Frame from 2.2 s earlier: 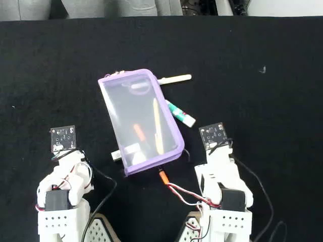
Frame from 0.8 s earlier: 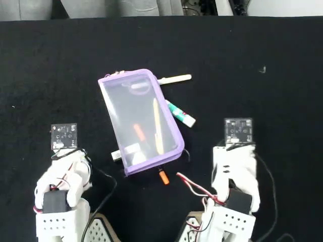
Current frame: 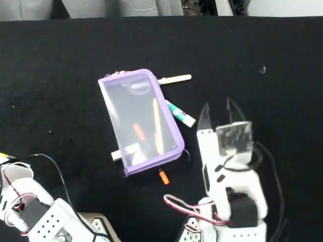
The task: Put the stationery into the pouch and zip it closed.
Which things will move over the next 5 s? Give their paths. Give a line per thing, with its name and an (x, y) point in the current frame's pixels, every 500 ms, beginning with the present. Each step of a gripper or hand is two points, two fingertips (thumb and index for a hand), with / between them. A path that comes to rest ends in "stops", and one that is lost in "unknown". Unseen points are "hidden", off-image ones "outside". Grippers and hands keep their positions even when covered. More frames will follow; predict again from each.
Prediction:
purple mesh zipper pouch: (141, 122) (141, 122) (141, 122) (126, 121) (114, 121) (113, 120) (112, 120) (107, 118) (92, 112) (86, 109) (85, 107)
green and white glue stick: (179, 112) (179, 112) (178, 114) hidden hidden (171, 118) stops
left gripper: (0, 154)/(0, 151) (4, 147)/(18, 145) (34, 131)/(57, 126) (46, 122)/(69, 116) (62, 123)/(84, 120) (94, 130)/(117, 135) (136, 143)/(153, 155) (120, 137)/(138, 145) (93, 128)/(111, 136) (70, 122)/(89, 129) (61, 121)/(78, 126)
right gripper: (207, 103)/(228, 98) (211, 45)/(233, 39) (190, 96)/(209, 91) (159, 122)/(172, 115) (166, 119)/(180, 113) (199, 105)/(216, 102) (199, 106)/(216, 104) (206, 105)/(224, 104) (208, 105)/(225, 104) (194, 93)/(212, 90) (185, 86)/(203, 81)

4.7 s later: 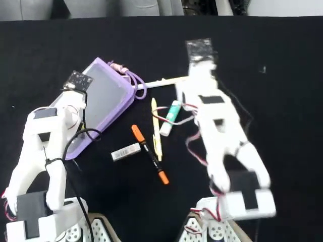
purple mesh zipper pouch: (86, 109) (85, 105) (85, 104) (84, 103) (84, 103) (84, 103) (90, 110) (96, 122) (92, 122) (102, 119) (111, 115)
pastel blue and cream pen: (163, 83) (163, 83) (163, 83) (163, 83) (163, 83) (163, 83) hidden (174, 86) stops
left gripper: (63, 120)/(82, 127) (61, 121)/(76, 125) (60, 121)/(74, 125) (60, 121)/(73, 125) (59, 121)/(73, 124) (59, 120)/(73, 123) (49, 103)/(74, 102) (51, 102)/(82, 102) (90, 125)/(121, 136) (86, 130)/(116, 141) (81, 135)/(111, 146)
right gripper: (185, 85)/(204, 81) (185, 87)/(203, 81) (156, 88)/(172, 81) (138, 88)/(151, 82) (137, 87)/(146, 82) (138, 86)/(144, 83) (140, 66)/(144, 64) (132, 36)/(138, 33) (119, 23)/(126, 18) (133, 22)/(140, 17) (147, 21)/(155, 16)

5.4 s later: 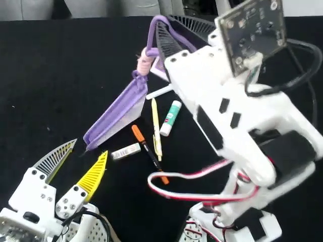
purple mesh zipper pouch: (119, 113) (128, 119) (129, 118) (115, 113) (92, 103) (85, 101) (99, 108) (95, 121) (87, 131) (90, 124) (111, 111)
left gripper: (77, 139)/(107, 150) (83, 147)/(112, 164) (117, 161)/(138, 185) (117, 149)/(137, 168) (84, 118)/(107, 124) (65, 106)/(91, 107) (62, 104)/(87, 105) (86, 124)/(111, 134) (105, 142)/(131, 160) (89, 133)/(116, 145) (88, 127)/(115, 138)
right gripper: (158, 20)/(167, 15) (125, 13)/(133, 9) (111, 11)/(118, 6) (110, 14)/(116, 9) (110, 22)/(117, 17) (92, 58)/(99, 51) (91, 73)/(98, 65) (87, 70)/(94, 62) (84, 64)/(91, 56) (94, 57)/(101, 50) (112, 55)/(119, 48)

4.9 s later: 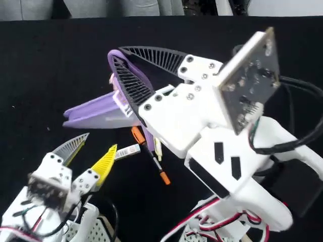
purple mesh zipper pouch: (108, 111) (120, 114) (130, 111) (124, 107) (117, 119) (110, 126) (103, 115) (102, 109) (105, 113) (105, 100) (104, 106)
left gripper: (89, 133)/(117, 144) (80, 105)/(107, 112) (90, 93)/(116, 99) (79, 90)/(102, 95) (61, 106)/(84, 106) (77, 133)/(100, 141) (99, 152)/(123, 166) (91, 140)/(119, 150) (71, 113)/(105, 117) (48, 108)/(80, 104) (55, 105)/(87, 101)
right gripper: (112, 55)/(119, 48) (116, 53)/(122, 46) (119, 51)/(126, 43) (84, 78)/(91, 70) (79, 68)/(86, 60) (80, 45)/(87, 38) (86, 30)/(92, 24) (91, 26)/(98, 21) stops

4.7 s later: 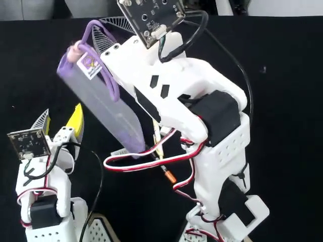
purple mesh zipper pouch: (103, 102) (104, 108) (105, 108) (108, 106) (123, 99) (122, 102) (121, 105) (116, 105) (111, 103) (116, 122) (99, 108)
left gripper: (49, 108)/(80, 103) (60, 102)/(92, 99) (65, 97)/(96, 94) (71, 96)/(102, 94) (75, 94)/(105, 92) (79, 85)/(106, 90) (84, 77)/(107, 88) (85, 76)/(103, 86) (87, 85)/(100, 90) (117, 107)/(128, 111) (100, 103)/(108, 107)
right gripper: (93, 25)/(99, 19) (93, 25)/(99, 19) (94, 26)/(101, 20) (99, 32)/(106, 26) (104, 41)/(111, 35) (105, 51)/(112, 45) (106, 62)/(112, 55) (106, 66)/(113, 59) (124, 50)/(131, 44) (159, 17)/(168, 12) (171, 0)/(178, 0)

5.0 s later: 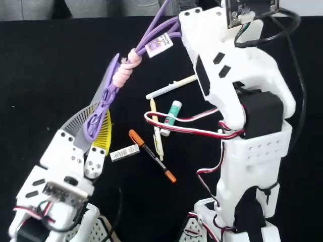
purple mesh zipper pouch: (99, 108) (92, 116) (88, 119) (83, 126) (78, 131) (75, 134) (72, 136) (71, 135) (72, 132) (107, 131) (116, 127)
left gripper: (100, 103)/(108, 107) (95, 109)/(103, 114) (92, 111)/(101, 118) (85, 110)/(98, 116) (77, 105)/(92, 110) (69, 95)/(83, 98) (60, 85)/(75, 86) (59, 84)/(73, 85) (58, 83)/(71, 83) (100, 96)/(117, 103) (108, 108)/(128, 120)
right gripper: (171, 0)/(178, 0) (188, 0)/(195, 0) (168, 0)/(176, 0) (160, 0)/(167, 0) (155, 0)/(161, 0) (148, 0)/(155, 0) (142, 0)/(148, 0) (143, 0)/(149, 0) (168, 0)/(175, 0) (183, 0)/(192, 0) (183, 0)/(201, 0)
human hand: outside outside outside outside (201, 239)/(209, 226) (185, 233)/(195, 221) (168, 227)/(181, 216) (192, 238)/(197, 225) outside outside outside

